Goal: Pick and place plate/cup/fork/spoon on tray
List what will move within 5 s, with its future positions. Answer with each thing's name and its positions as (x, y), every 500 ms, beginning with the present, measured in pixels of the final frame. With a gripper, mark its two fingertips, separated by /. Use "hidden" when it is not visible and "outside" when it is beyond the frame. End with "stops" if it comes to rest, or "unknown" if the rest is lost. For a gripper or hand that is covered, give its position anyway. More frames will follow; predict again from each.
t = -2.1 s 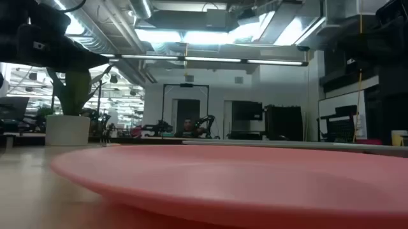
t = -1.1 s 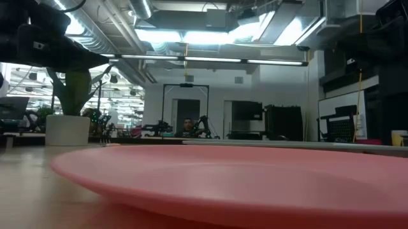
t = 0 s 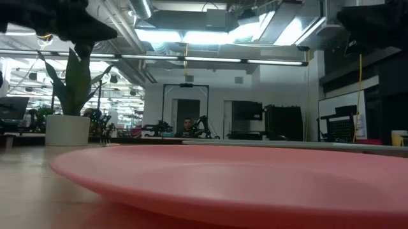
robot's left gripper: (118, 36)/(118, 36) outside outside outside outside outside outside outside outside outside (170, 44)/(170, 44)
robot's right gripper: (344, 9)/(339, 13) (339, 21)/(335, 24) (338, 21)/(334, 25) (338, 21)/(334, 25) (338, 23)/(334, 26) (337, 37)/(333, 40) (337, 37)/(333, 40) (337, 38)/(333, 41) (337, 41)/(333, 44) (337, 42)/(333, 45) (337, 38)/(333, 41)

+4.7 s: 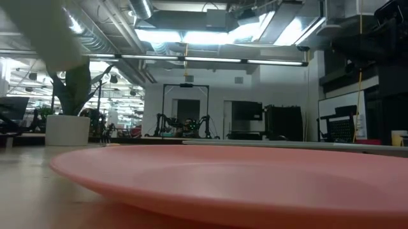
light green cup: (42, 25) (199, 59) (211, 91) (212, 116) (214, 123) (217, 125) stops
fork with orange handle: (110, 145) (110, 145) (110, 145) (110, 145) (110, 145) (110, 145) (110, 145) (110, 145) (110, 145) (110, 145) (101, 145)
robot's left gripper: (65, 23)/(64, 23) (197, 60)/(197, 60) (210, 97)/(210, 97) (210, 117)/(210, 117) (215, 121)/(215, 121) (216, 118)/(217, 119) (206, 93)/(206, 94) (156, 81)/(157, 81) (133, 132)/(137, 134) (119, 144)/(123, 146) (89, 137)/(93, 140)
robot's right gripper: (337, 42)/(333, 45) (337, 38)/(333, 41) (337, 30)/(333, 33) (337, 31)/(333, 35) (337, 36)/(333, 39) (337, 36)/(333, 39) (337, 43)/(333, 46) stops

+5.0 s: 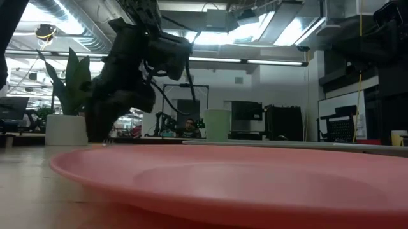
fork with orange handle: (101, 145) (101, 145) (101, 145) (97, 145) (91, 145) (91, 145) (91, 145) (91, 145) (88, 145) (86, 146) (119, 130)
robot's left gripper: (89, 137)/(93, 140) (110, 129)/(116, 131) (89, 138)/(96, 141) (99, 133)/(106, 134) (98, 143)/(105, 145) (95, 132)/(102, 135) (93, 138)/(99, 140) (95, 139)/(101, 141) (87, 147)/(94, 149) (88, 153)/(91, 154) (125, 130)/(128, 131)
robot's right gripper: (337, 44)/(333, 47) (337, 44)/(333, 47) (341, 43)/(336, 46) (341, 43)/(336, 46) (343, 42)/(338, 45) (343, 42)/(338, 45) (345, 41)/(340, 44) (347, 41)/(341, 44) (348, 40)/(343, 43) (348, 40)/(343, 43) (353, 39)/(347, 42)

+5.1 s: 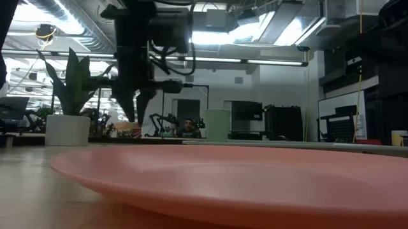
fork with orange handle: (127, 127) (160, 129) (192, 132) (201, 138) (207, 141) hidden hidden hidden hidden hidden hidden
robot's left gripper: (135, 126)/(137, 126) (190, 115)/(192, 115) (203, 124)/(205, 123) (203, 133)/(205, 132) (207, 139)/(211, 137) (208, 138)/(214, 135) (227, 91)/(231, 88) (154, 64)/(153, 65) (124, 78)/(122, 78) (118, 74)/(117, 74) (115, 65)/(113, 65)
robot's right gripper: (356, 38)/(349, 41) (357, 38)/(350, 41) (358, 38)/(351, 42) (359, 39)/(352, 42) (363, 39)/(355, 43) (363, 39)/(355, 43) (363, 39)/(355, 43) (363, 39)/(355, 44) (347, 31)/(341, 35) (342, 24)/(337, 28) (340, 2)/(336, 7)

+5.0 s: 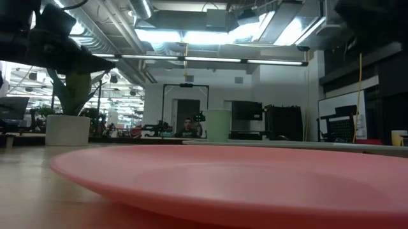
metal spoon with dark handle: (385, 156) (385, 156) (385, 156) (385, 156) (385, 156) (385, 156) (385, 151) (383, 127) (381, 102) (351, 111) (354, 142)
robot's right gripper: (340, 2)/(336, 7) outside (350, 77)/(352, 81) (393, 114)/(400, 118) outside outside outside outside (389, 104)/(390, 104) (350, 111)/(350, 111) (351, 146)/(351, 146)

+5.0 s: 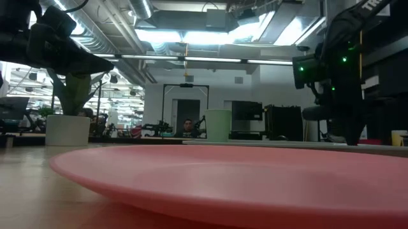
pink plate: (252, 184) (252, 184) (252, 184) (252, 184) (252, 184) (252, 184) (243, 186) (231, 189) (205, 193) (201, 192) (195, 187)
robot's right gripper: (351, 146)/(351, 146) (345, 151)/(349, 150) (336, 146)/(342, 146) (309, 129)/(314, 131) (333, 118)/(339, 124) (332, 128)/(338, 138) (325, 146)/(332, 157) (318, 143)/(324, 154) (304, 149)/(310, 161) (306, 161)/(313, 172) (305, 167)/(310, 175)

